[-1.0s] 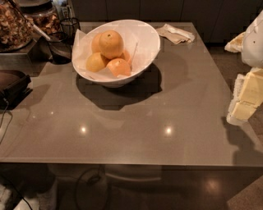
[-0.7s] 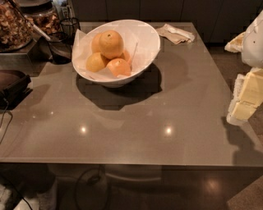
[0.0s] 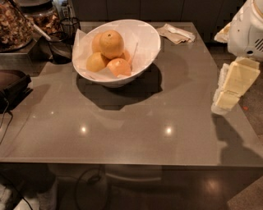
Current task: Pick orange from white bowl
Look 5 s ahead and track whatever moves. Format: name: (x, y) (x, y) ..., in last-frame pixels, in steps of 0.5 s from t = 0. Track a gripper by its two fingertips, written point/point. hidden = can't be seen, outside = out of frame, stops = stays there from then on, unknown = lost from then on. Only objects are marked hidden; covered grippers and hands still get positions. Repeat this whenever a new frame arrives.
white gripper with cream fingers: (217, 111)/(215, 39) (209, 106)/(205, 35) (193, 98)/(196, 33) (173, 87)/(184, 30) (164, 81)/(176, 28) (157, 77)/(169, 26) (139, 67)/(149, 21) (128, 61)/(141, 18) (116, 54)/(132, 14) (111, 54)/(127, 17) (104, 53)/(118, 23)

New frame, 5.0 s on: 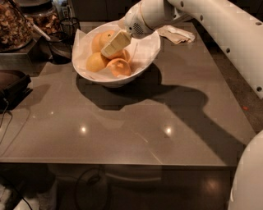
large orange: (111, 44) (111, 44) (111, 44) (112, 43) (110, 41) (108, 38) (105, 36) (103, 35) (100, 34) (102, 41) (102, 43)
white gripper with cream fingers: (104, 53)/(118, 23) (104, 55)/(119, 24) (104, 58)/(117, 27) (102, 57)/(115, 29) (100, 54)/(112, 28) (98, 50)/(108, 26) (97, 46)/(104, 24) (93, 45)/(101, 22) (90, 44)/(99, 21) (90, 49)/(100, 26) (88, 52)/(99, 27)

